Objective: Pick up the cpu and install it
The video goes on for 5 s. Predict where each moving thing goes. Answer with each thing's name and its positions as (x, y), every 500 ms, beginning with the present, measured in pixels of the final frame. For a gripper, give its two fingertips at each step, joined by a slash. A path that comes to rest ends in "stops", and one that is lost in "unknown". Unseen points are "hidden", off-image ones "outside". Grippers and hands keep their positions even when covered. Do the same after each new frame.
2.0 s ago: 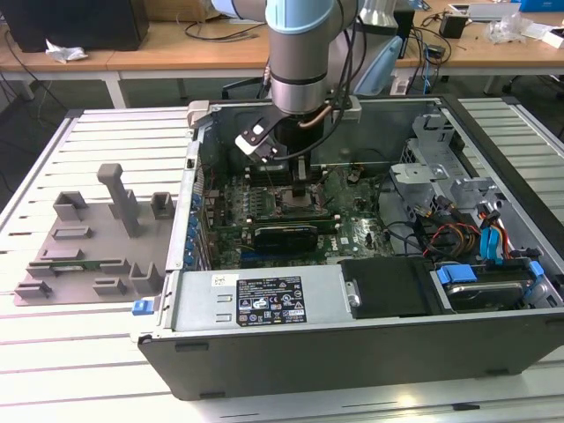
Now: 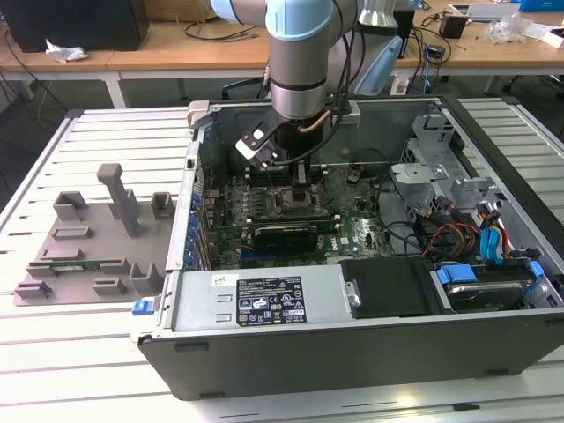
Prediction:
gripper: (299, 199)/(299, 199) (299, 196)/(299, 195) (300, 188)/(300, 188) (300, 180)/(300, 180) (301, 176)/(301, 175) (301, 176)/(301, 175) (301, 175)/(301, 175) (301, 175)/(301, 175) (301, 175)/(301, 175) (301, 171)/(301, 170) (302, 162)/(302, 162)

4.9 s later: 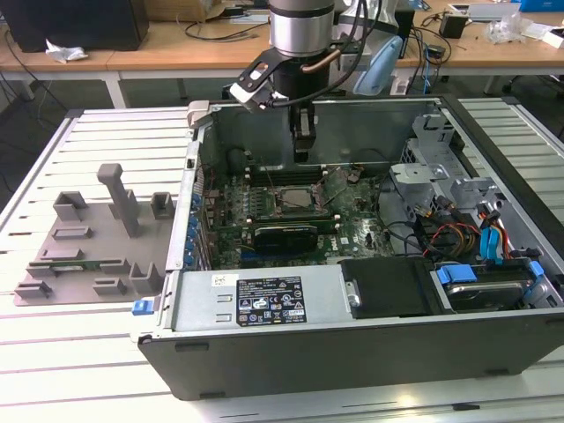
gripper: (302, 163)/(302, 163) (303, 162)/(302, 161) (311, 162)/(310, 161) (323, 161)/(323, 161) (337, 161)/(337, 161) (350, 163)/(350, 163) (356, 168)/(355, 168) (357, 173)/(356, 173) (355, 180)/(355, 180) stops

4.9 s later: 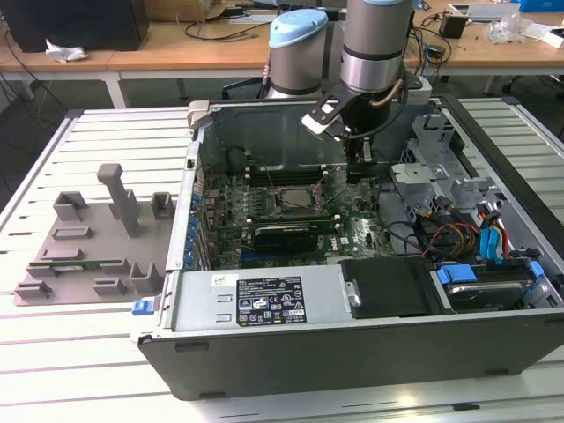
metal CPU socket load plate: (333, 187) (328, 185) (321, 183) (313, 186) (300, 196) stops
gripper: (353, 183)/(353, 182) (346, 183)/(346, 183) (336, 183)/(336, 183) (326, 183)/(326, 183) (325, 183)/(325, 183) (321, 183)/(321, 183) (316, 185)/(316, 185) (310, 189)/(310, 188) (306, 191)/(306, 191) stops

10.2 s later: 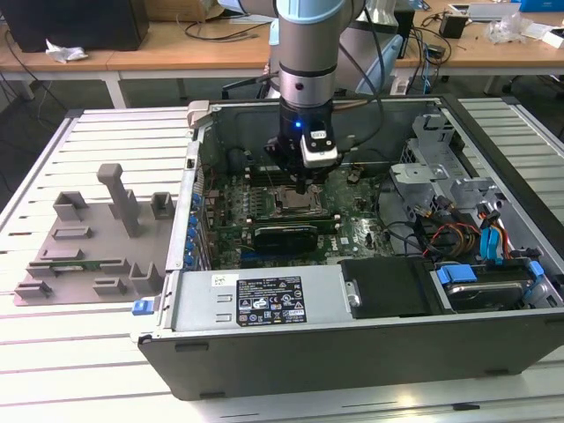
gripper: (303, 192)/(303, 192) (303, 192)/(303, 192) (303, 192)/(303, 192) (303, 192)/(303, 192) (303, 192)/(303, 192) (302, 195)/(302, 195) (295, 197)/(295, 197) (289, 197)/(288, 197) (285, 198)/(285, 198) stops

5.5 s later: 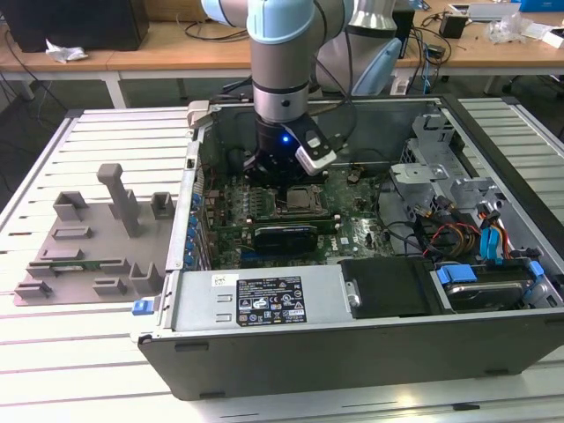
gripper: (283, 201)/(282, 201) (282, 202)/(282, 202) (282, 201)/(282, 201) (282, 199)/(282, 199) (282, 196)/(282, 196) (284, 196)/(284, 196) (292, 196)/(292, 196) (298, 196)/(298, 196) (300, 192)/(299, 192) stops

